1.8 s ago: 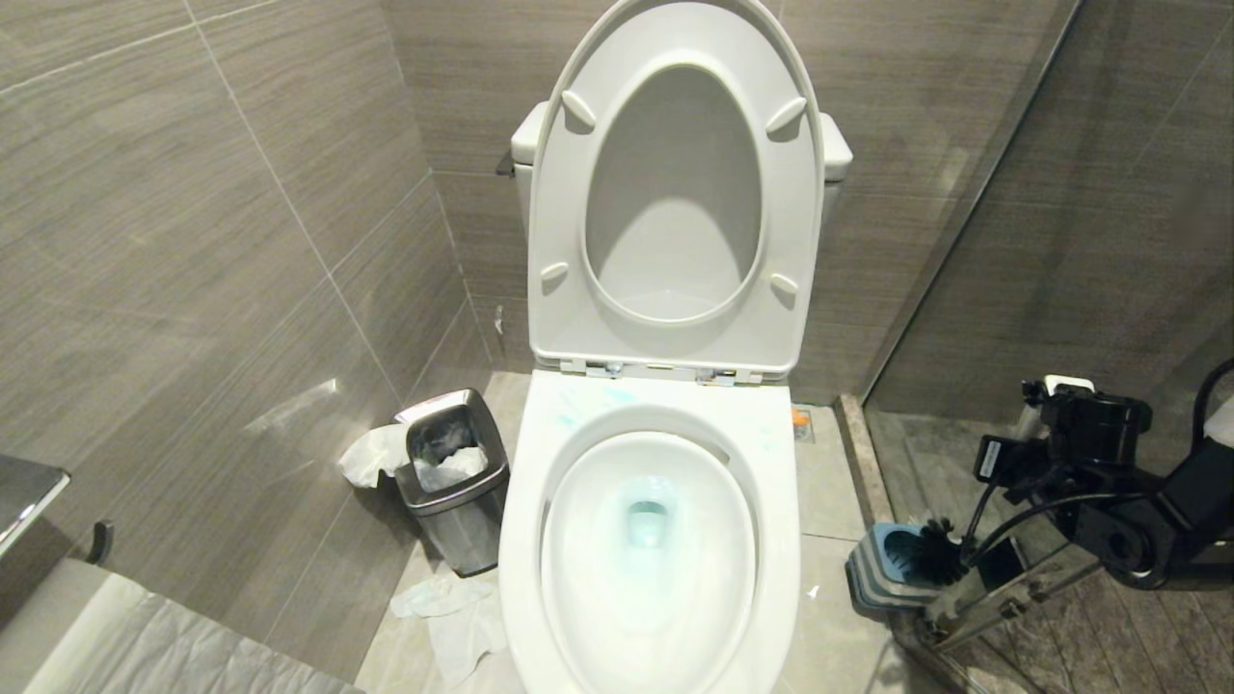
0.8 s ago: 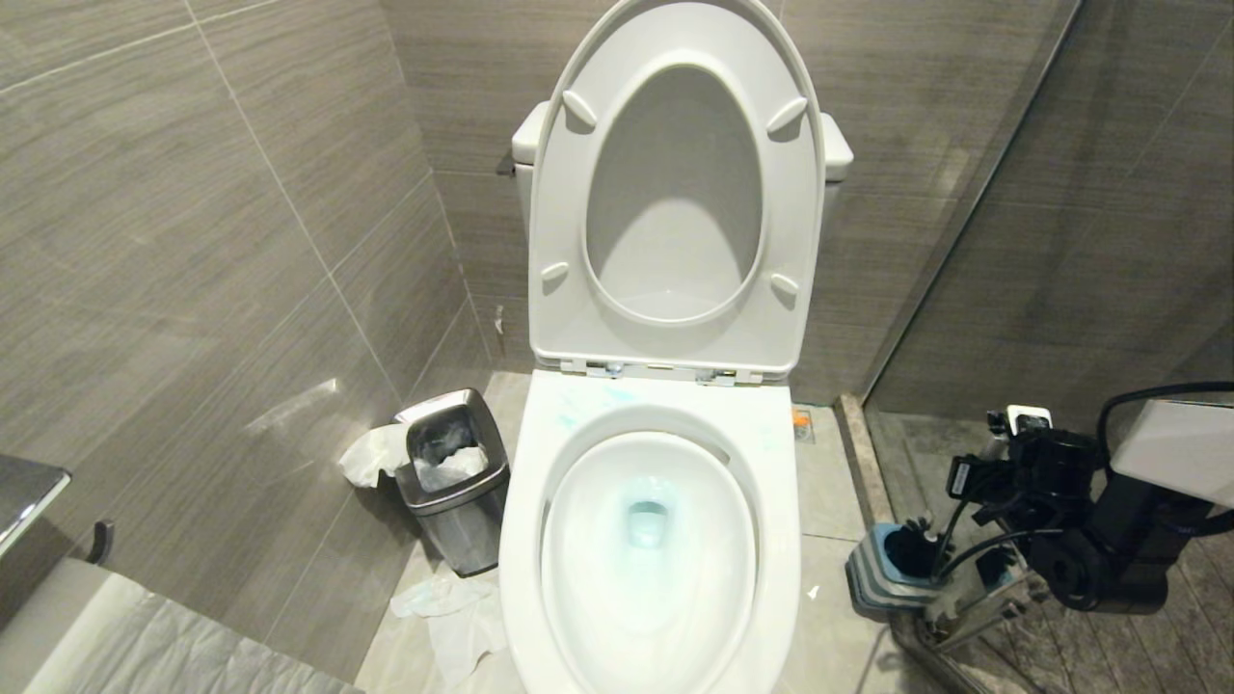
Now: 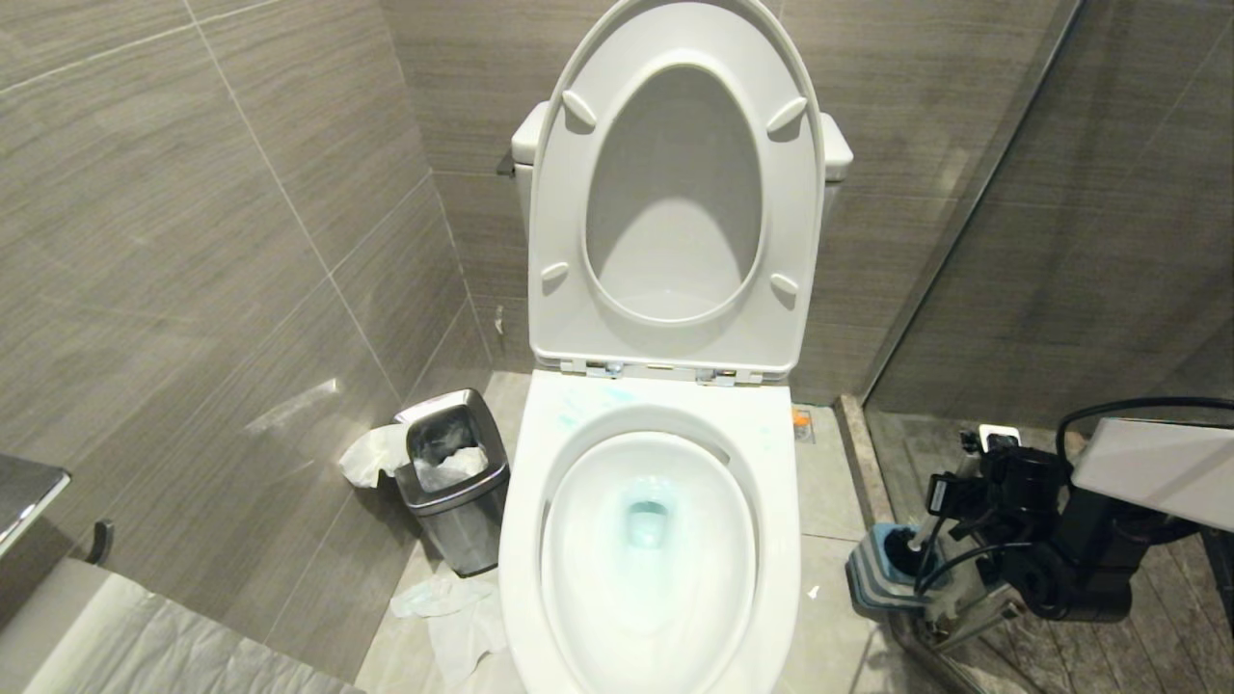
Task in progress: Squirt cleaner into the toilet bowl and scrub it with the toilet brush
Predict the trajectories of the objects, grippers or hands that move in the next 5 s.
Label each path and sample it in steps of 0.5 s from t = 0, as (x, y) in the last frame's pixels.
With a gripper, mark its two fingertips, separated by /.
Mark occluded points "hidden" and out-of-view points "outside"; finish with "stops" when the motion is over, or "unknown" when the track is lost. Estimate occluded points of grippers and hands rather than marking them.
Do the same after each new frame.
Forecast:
right gripper: (954, 476)/(976, 484) (953, 480)/(977, 488) (946, 492)/(992, 497) (952, 500)/(1017, 500) (999, 477)/(1077, 475) (1078, 432)/(1168, 431) (1147, 405)/(1229, 407) (1180, 396)/(1232, 403) (1207, 399)/(1232, 409) outside outside

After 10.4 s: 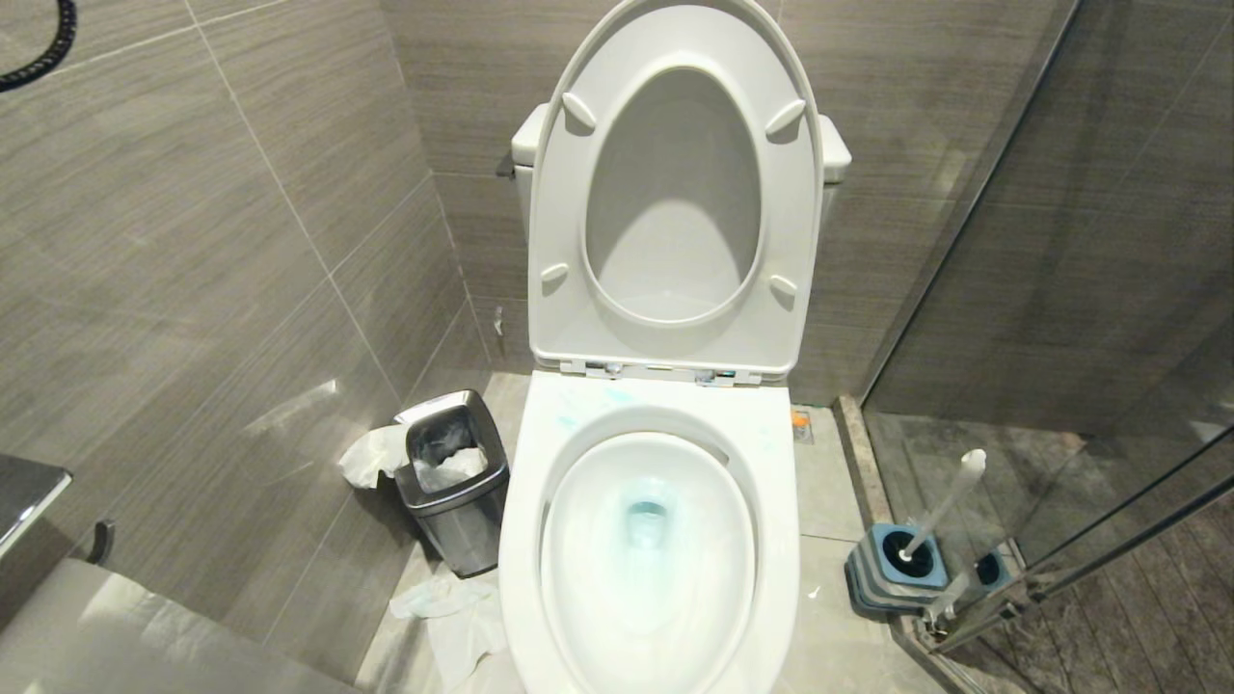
toilet brush with white handle: (935, 515) (935, 515) (935, 515) (935, 515) (935, 515) (935, 515) (935, 515) (935, 515) (939, 509) (948, 498) (958, 490)
white toilet seat: (675, 189) (675, 189) (675, 189) (675, 189) (675, 189) (675, 189) (675, 189) (675, 189) (677, 179) (682, 159) (688, 141)
white toilet lid: (677, 179) (677, 179) (677, 179) (677, 179) (677, 179) (677, 179) (677, 179) (677, 179) (679, 170) (684, 152) (690, 133)

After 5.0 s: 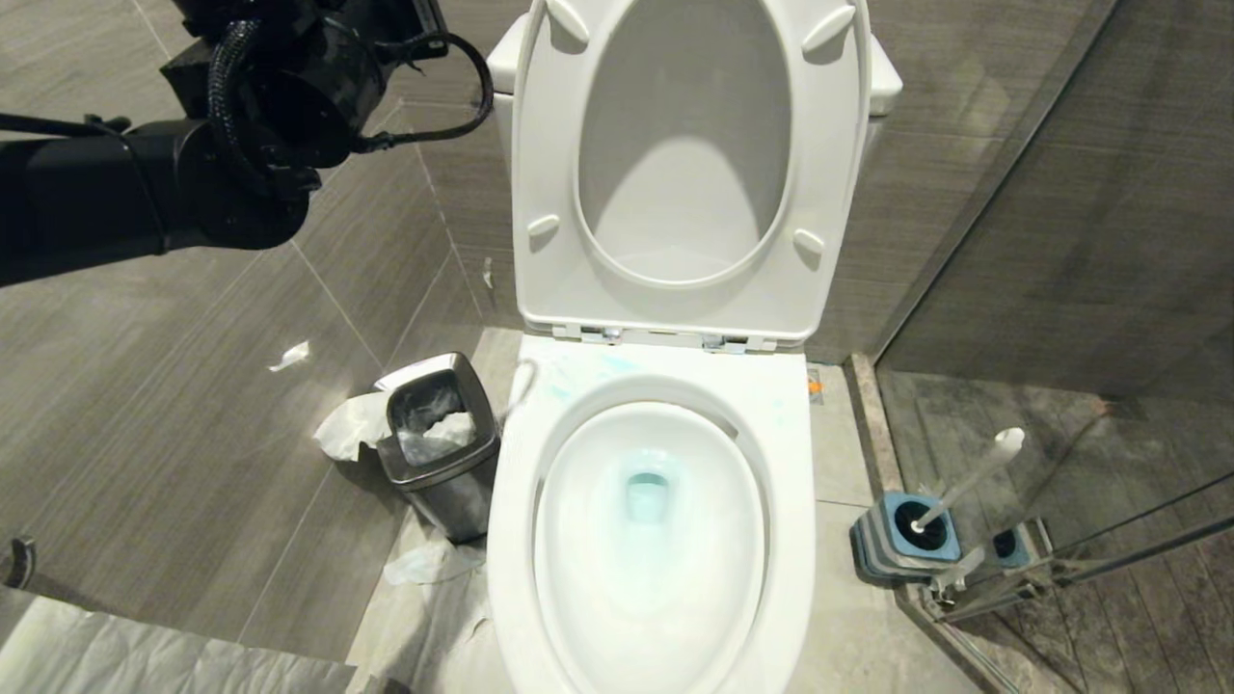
toilet brush with white handle: (958, 490) (987, 471) (1010, 459) (1024, 453) (1038, 447) (1051, 441) stops
white toilet seat: (688, 141) (701, 108) (713, 81) (719, 70) (724, 60) (729, 50) stops
white toilet lid: (690, 133) (703, 102) (715, 75) (721, 65) (726, 54) (731, 44) stops

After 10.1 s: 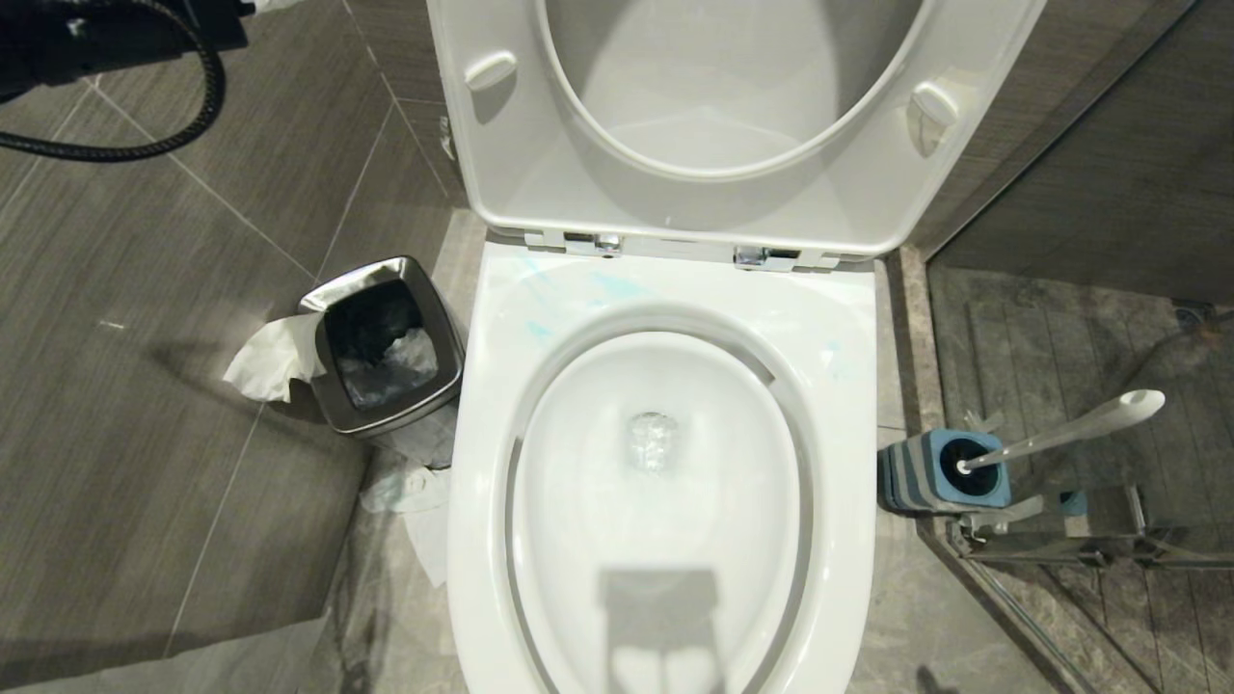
toilet brush with white handle: (1051, 441) (1051, 441) (1051, 441) (1051, 441) (1050, 442) (1049, 442) (1048, 443) (1032, 450) (1001, 463) stops
white toilet seat: (729, 50) (729, 50) (729, 50) (729, 50) (733, 54) (748, 67) (763, 80) (762, 125) (743, 208) (731, 295) (723, 355)
white toilet lid: (731, 44) (731, 44) (731, 44) (731, 44) (735, 46) (749, 52) (764, 58) (764, 72) (748, 94) (742, 115) (740, 131)

